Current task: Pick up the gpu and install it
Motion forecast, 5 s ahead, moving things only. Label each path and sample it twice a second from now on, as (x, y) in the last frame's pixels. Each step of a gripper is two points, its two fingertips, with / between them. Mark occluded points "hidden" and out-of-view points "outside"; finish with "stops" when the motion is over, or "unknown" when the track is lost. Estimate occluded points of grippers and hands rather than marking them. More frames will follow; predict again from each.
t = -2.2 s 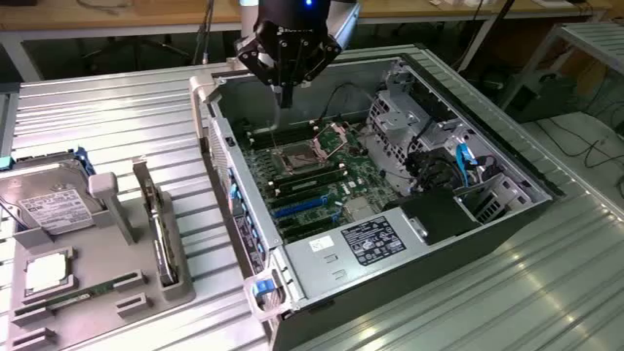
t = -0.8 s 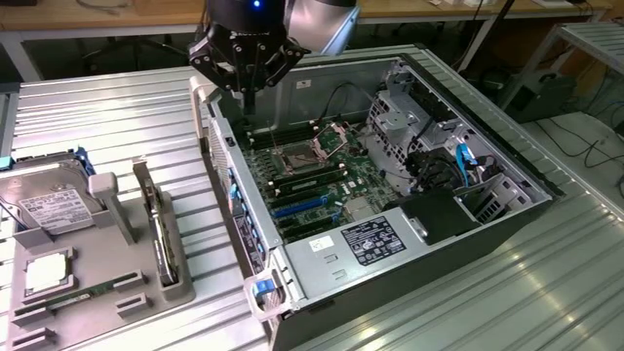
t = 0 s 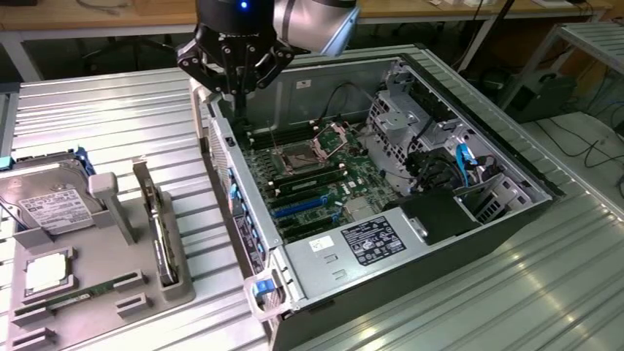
gripper: (240, 112)/(240, 112) (233, 113)/(233, 113) (228, 114)/(227, 114) (221, 116)/(221, 116) (213, 118)/(212, 118) (204, 120)/(204, 120) (198, 121)/(197, 121) (192, 122)/(191, 123) (183, 124)/(182, 124) (175, 126)/(174, 126) (168, 128)/(167, 128)

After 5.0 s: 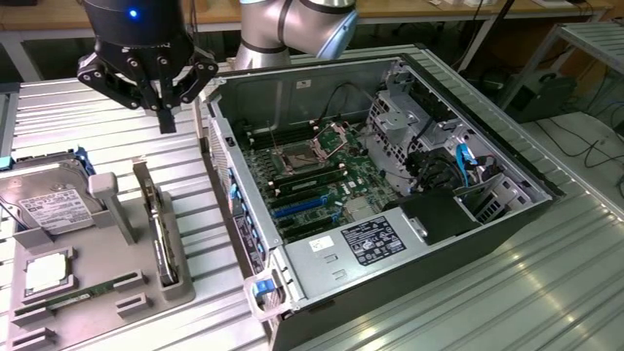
gripper: (168, 128)/(167, 128) (162, 129)/(161, 129) (155, 131)/(154, 131) (148, 133)/(148, 133) (140, 135)/(139, 135) (131, 138)/(130, 138) (129, 138)/(128, 138) (129, 138)/(128, 138) (129, 138)/(128, 138) (138, 137)/(119, 140) (149, 134)/(106, 140)

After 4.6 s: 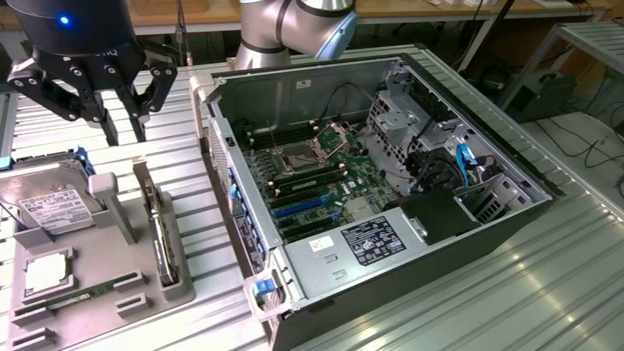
gripper: (141, 136)/(116, 140) (151, 133)/(103, 140) (154, 133)/(99, 141) (154, 133)/(99, 143) (154, 133)/(99, 143) (154, 133)/(99, 143) (154, 133)/(99, 144) (154, 135)/(99, 147) (157, 147)/(100, 160) (158, 151)/(101, 164) (160, 157)/(104, 170)

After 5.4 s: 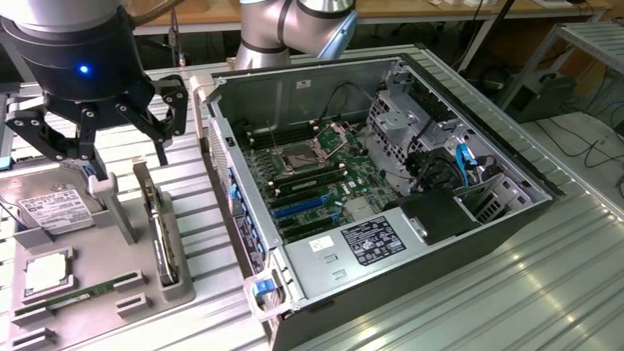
gripper: (161, 162)/(107, 176) (163, 170)/(109, 184) (166, 180)/(114, 194) (167, 185)/(116, 199) (169, 190)/(119, 204) (170, 196)/(121, 210) (172, 201)/(124, 215) (174, 207)/(126, 221) (175, 211)/(129, 225) (176, 215)/(131, 229) (177, 219)/(133, 232)

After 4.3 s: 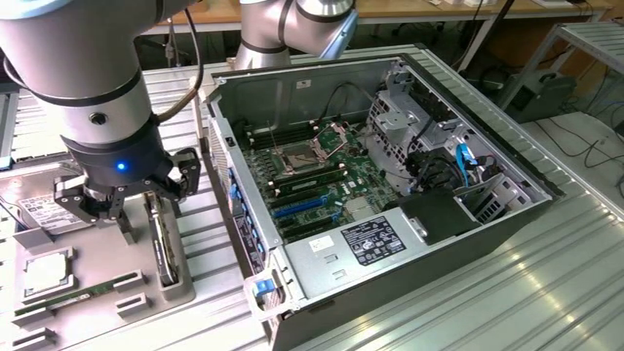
gripper: (176, 213)/(130, 227) (177, 217)/(132, 231) (178, 221)/(134, 235) (179, 225)/(136, 239) (180, 228)/(138, 242) (181, 232)/(140, 246) (183, 235)/(141, 249) (182, 234)/(141, 248) (182, 235)/(142, 248) (183, 235)/(142, 248) (174, 239)/(152, 246)

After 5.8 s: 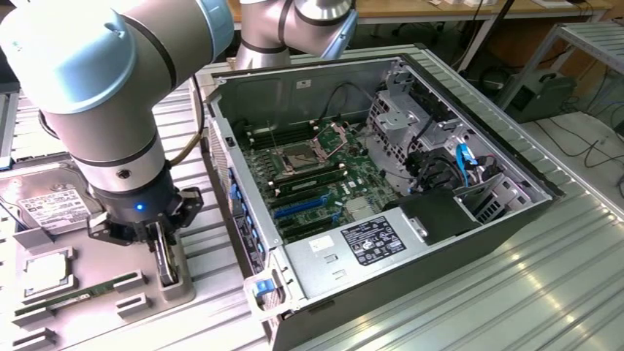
graphics card: (158, 225) (158, 225) (158, 225) (158, 225) (158, 225) (155, 220) (153, 215) (150, 211) (147, 204) (142, 195) (138, 187)
gripper: (174, 240)/(153, 247) (170, 241)/(157, 246) (170, 241)/(157, 246) (170, 241)/(157, 246) (170, 241)/(156, 245) (168, 236)/(154, 240) (166, 231)/(152, 235) (164, 227)/(150, 231) (162, 221)/(148, 226) (159, 213)/(144, 218) (156, 204)/(140, 208)

